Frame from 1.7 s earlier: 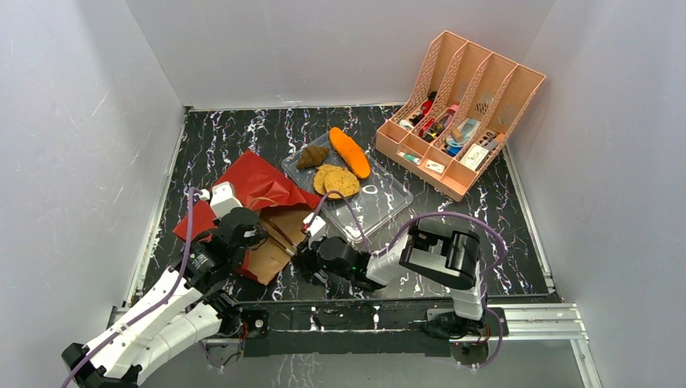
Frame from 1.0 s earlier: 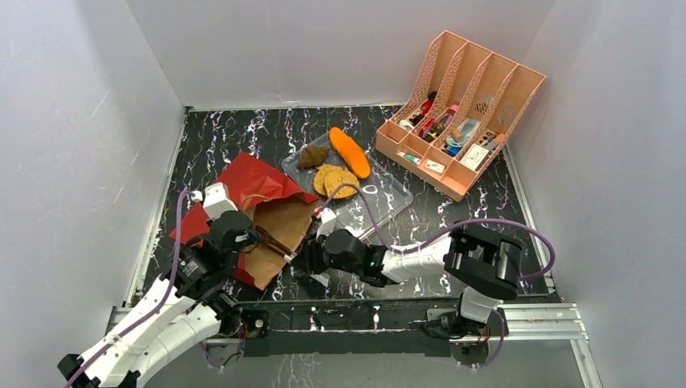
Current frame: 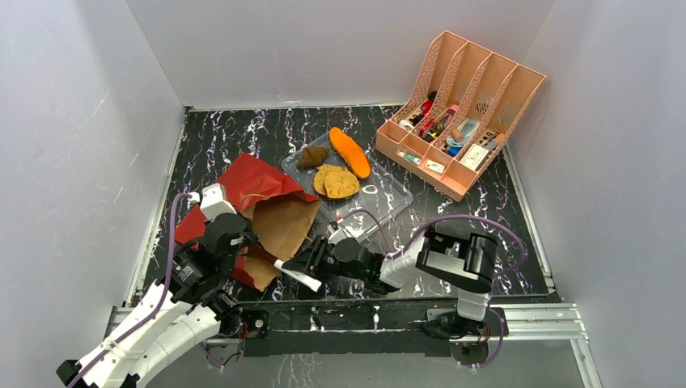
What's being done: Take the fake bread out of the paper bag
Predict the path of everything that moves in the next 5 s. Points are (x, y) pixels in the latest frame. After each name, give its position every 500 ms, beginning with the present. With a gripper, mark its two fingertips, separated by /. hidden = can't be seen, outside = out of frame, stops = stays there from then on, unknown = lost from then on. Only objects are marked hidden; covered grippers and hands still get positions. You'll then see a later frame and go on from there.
red paper bag: (250, 219) (251, 219) (253, 220) (253, 220) (253, 221) (253, 219) (252, 217) (248, 219) (242, 221) (235, 224) (230, 226)
metal tongs: (273, 262) (272, 255) (269, 250) (269, 250) (267, 251) (261, 247) (261, 244) (288, 249) (318, 246) (350, 235) (380, 224)
yellow triangular bread: hidden hidden hidden hidden hidden hidden hidden (263, 225) (283, 215) (322, 195) (361, 178)
robot's left gripper: (249, 220)/(249, 220) (252, 222)/(252, 222) (253, 221)/(253, 221) (252, 221)/(252, 221) (254, 222)/(254, 222) (254, 222)/(254, 222) (252, 222)/(252, 222) (246, 219)/(246, 219) (240, 215)/(240, 215) (224, 218)/(224, 218) (222, 221)/(222, 221)
robot's right gripper: (283, 267)/(286, 270) (283, 260)/(286, 264) (278, 255)/(281, 261) (280, 258)/(283, 264) (277, 258)/(280, 264) (269, 253)/(273, 260) (271, 252)/(272, 254) (293, 251)/(294, 253) (315, 254)/(317, 256) (349, 253)/(351, 254) (383, 230)/(385, 233)

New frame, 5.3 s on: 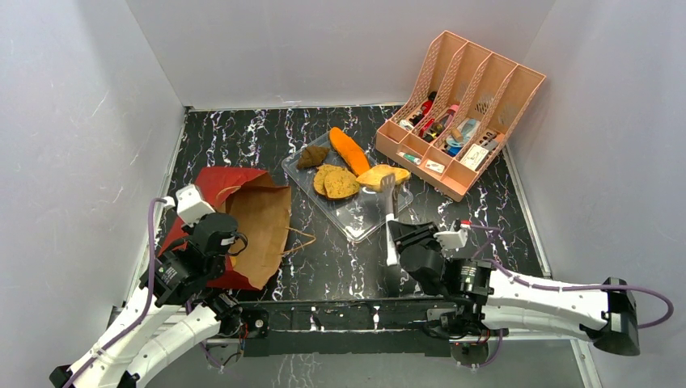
red paper bag: (232, 226) (235, 225) (237, 224) (240, 223) (241, 223) (241, 223) (243, 223) (247, 226) (258, 223) (268, 220) (277, 224)
metal tongs: (390, 220) (390, 217) (389, 223) (390, 227) (391, 229) (390, 230) (383, 234) (362, 240) (341, 244) (319, 268) (309, 284)
yellow triangular bread: (383, 177) (383, 180) (378, 187) stops
striped orange croissant: (224, 257) (227, 255) (229, 253) (232, 252) (233, 252) (233, 252) (233, 252) (235, 255) (244, 249) (252, 245) (257, 249)
robot's left gripper: (224, 221)/(224, 221) (227, 219)/(227, 219) (229, 217)/(229, 217) (232, 215)/(232, 215) (233, 216)/(233, 216) (233, 216)/(233, 216) (233, 216)/(233, 216) (235, 218)/(235, 218) (251, 219)/(251, 219) (262, 220)/(262, 220) (265, 220)/(265, 220)
robot's right gripper: (391, 224)/(392, 227) (391, 218)/(392, 221) (388, 226)/(389, 229) (391, 229)/(394, 238) (391, 231)/(394, 240) (390, 234)/(393, 242) (385, 237)/(388, 244) (364, 244)/(369, 249) (344, 249)/(349, 251) (321, 273)/(326, 273) (310, 291)/(317, 291)

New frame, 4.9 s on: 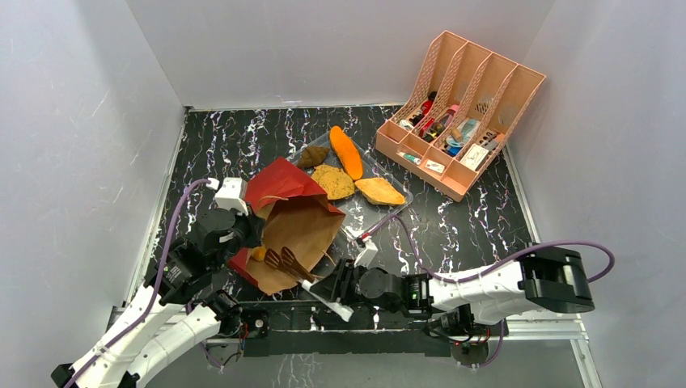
red paper bag: (277, 224) (278, 224) (280, 223) (279, 223) (276, 223) (274, 223) (269, 223) (261, 219) (250, 212) (241, 210) (258, 184)
metal tongs: (310, 284) (302, 285) (295, 286) (287, 287) (278, 289) (274, 289) (284, 282) (303, 277) (344, 265) (368, 255) (370, 252)
striped orange croissant: (256, 249) (260, 251) (263, 253) (264, 253) (264, 253) (264, 252) (268, 243) (274, 231) (305, 216) (341, 204) (359, 205)
robot's left gripper: (265, 220)/(265, 220) (270, 220)/(270, 220) (272, 222)/(272, 222) (273, 223)/(273, 223) (274, 223)/(274, 223) (270, 224)/(270, 224) (261, 220)/(261, 220) (253, 218)/(253, 218) (240, 213)/(240, 213) (233, 204)/(233, 204) (228, 186)/(228, 186)
robot's right gripper: (311, 289)/(318, 289) (300, 293)/(308, 293) (295, 289)/(302, 292) (279, 289)/(287, 292) (271, 289)/(278, 290) (273, 291)/(277, 292) (284, 286)/(288, 287) (307, 281)/(311, 282) (351, 266)/(353, 267) (370, 261)/(373, 263) (372, 258)/(376, 260)

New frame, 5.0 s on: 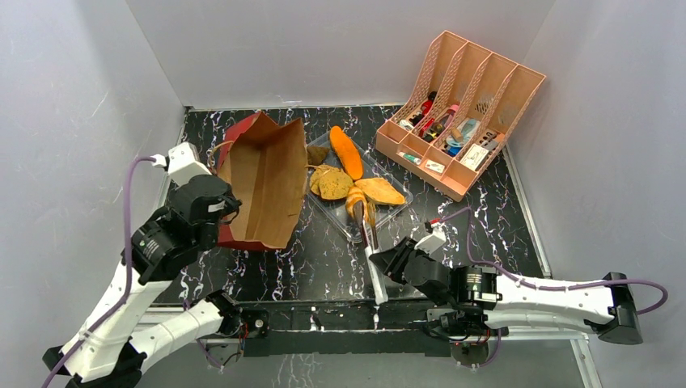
red paper bag: (258, 184) (273, 183) (279, 185) (282, 191) (282, 195) (280, 195) (280, 195) (279, 195) (279, 194) (276, 194) (272, 195)
metal tongs: (370, 252) (368, 247) (368, 244) (366, 247) (366, 252) (367, 252) (370, 252) (378, 250) (381, 244) (359, 246) (342, 248)
robot's left gripper: (228, 186)/(228, 186) (240, 184)/(240, 184) (249, 186)/(249, 186) (250, 195)/(250, 195) (250, 200)/(250, 200) (249, 199)/(249, 199) (249, 200)/(249, 200) (249, 200)/(249, 200) (248, 201)/(248, 201) (247, 203)/(247, 203) (244, 207)/(244, 207)
robot's right gripper: (372, 258)/(376, 260) (368, 251)/(372, 253) (368, 249)/(372, 251) (366, 254)/(370, 256) (365, 256)/(371, 259) (368, 254)/(374, 258) (373, 254)/(379, 258) (380, 252)/(386, 256) (386, 247)/(390, 250) (355, 250)/(360, 250) (329, 256)/(335, 256)

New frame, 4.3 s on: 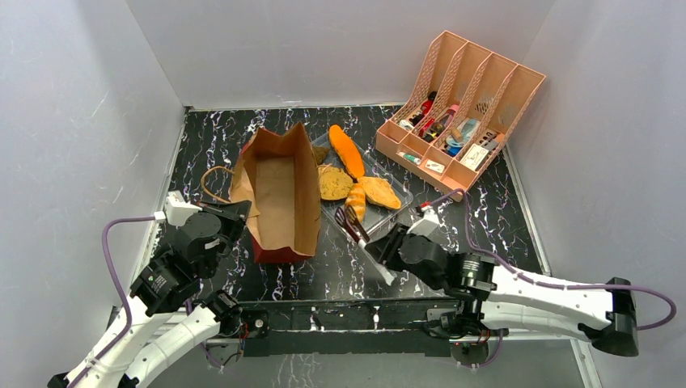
red paper bag: (278, 194) (274, 195) (270, 195) (266, 196) (262, 201) (260, 203) (260, 201) (252, 195) (238, 174) (230, 145) (233, 124)
metal tongs: (366, 244) (349, 247) (332, 250) (315, 253) stops
robot's left gripper: (248, 202)/(248, 202) (245, 205)/(245, 205) (246, 208)/(246, 208) (248, 209)/(252, 203) (249, 210)/(253, 203) (248, 212)/(253, 205) (250, 212)/(254, 205) (239, 214)/(248, 201) (202, 202)/(210, 184) (201, 223)/(210, 206) (217, 232)/(228, 216)
robot's right gripper: (367, 247)/(372, 249) (336, 257)/(341, 257) (322, 254)/(328, 253) (309, 248)/(322, 245) (289, 244)/(306, 236) (281, 244)/(302, 232) (281, 228)/(293, 220) (283, 222)/(283, 222) (275, 194)/(275, 194) (249, 158)/(249, 158) (270, 128)/(270, 128)

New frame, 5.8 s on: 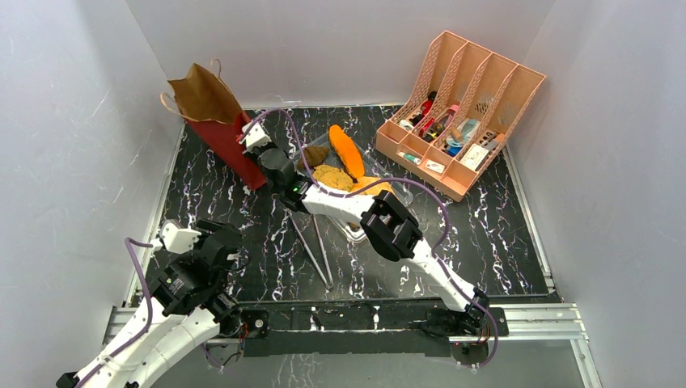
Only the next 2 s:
robot's left gripper: (221, 241)/(230, 226) (224, 242)/(233, 226) (227, 241)/(237, 225) (242, 220)/(259, 210) (242, 219)/(261, 214)
robot's right gripper: (256, 133)/(256, 133) (258, 145)/(269, 138) (263, 150)/(282, 138) (317, 161)/(350, 153) (398, 184)/(431, 194)

